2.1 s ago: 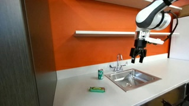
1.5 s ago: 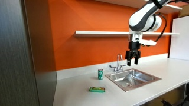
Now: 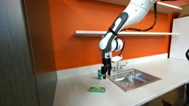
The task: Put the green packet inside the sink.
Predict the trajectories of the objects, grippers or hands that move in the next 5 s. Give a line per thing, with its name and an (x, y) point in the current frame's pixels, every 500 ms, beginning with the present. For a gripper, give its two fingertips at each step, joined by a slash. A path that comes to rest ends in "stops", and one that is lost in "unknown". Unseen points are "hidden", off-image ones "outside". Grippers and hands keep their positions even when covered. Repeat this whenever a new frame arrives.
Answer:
gripper: (109, 75)/(105, 78) (104, 79)/(100, 83) (102, 84)/(98, 88) (101, 85)/(97, 89) (101, 85)/(97, 89) (101, 86)/(97, 90) (101, 85)/(98, 90) (99, 86)/(97, 91) (98, 86)/(96, 92) stops

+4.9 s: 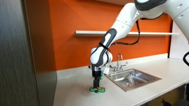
green snack packet: (97, 90) (97, 89) (97, 89) (97, 88) (96, 86) (97, 84) (99, 82) (107, 80) (116, 77) (122, 76) (125, 75)
gripper: (98, 87)/(97, 92) (98, 88)/(97, 92) (97, 89)/(97, 91) (97, 88)/(97, 90) (96, 85)/(95, 88) (96, 83)/(95, 85) (98, 82)/(97, 84) (107, 79)/(105, 81) (116, 77)/(114, 79) (124, 76)/(121, 77) (126, 75)/(123, 76)

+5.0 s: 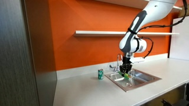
green snack packet: (125, 75) (125, 76) (126, 76) (126, 76) (126, 78) (126, 80) (125, 82) (124, 84) (123, 85) stops
gripper: (126, 75)/(123, 76) (126, 75)/(123, 76) (126, 76)/(123, 77) (128, 76)/(125, 77) (128, 77)/(126, 78) (127, 79)/(124, 80) (126, 82)/(124, 83) (125, 84)/(123, 85) (125, 85)/(122, 86) (124, 87)/(122, 88) (124, 87)/(122, 88)

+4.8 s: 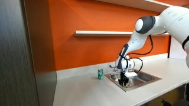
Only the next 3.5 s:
gripper: (124, 87)/(122, 88) (125, 86)/(121, 88) (126, 84)/(120, 86) (125, 82)/(120, 83) (125, 78)/(119, 80) (126, 76)/(120, 78) (130, 78)/(124, 80) (134, 80)/(127, 83)

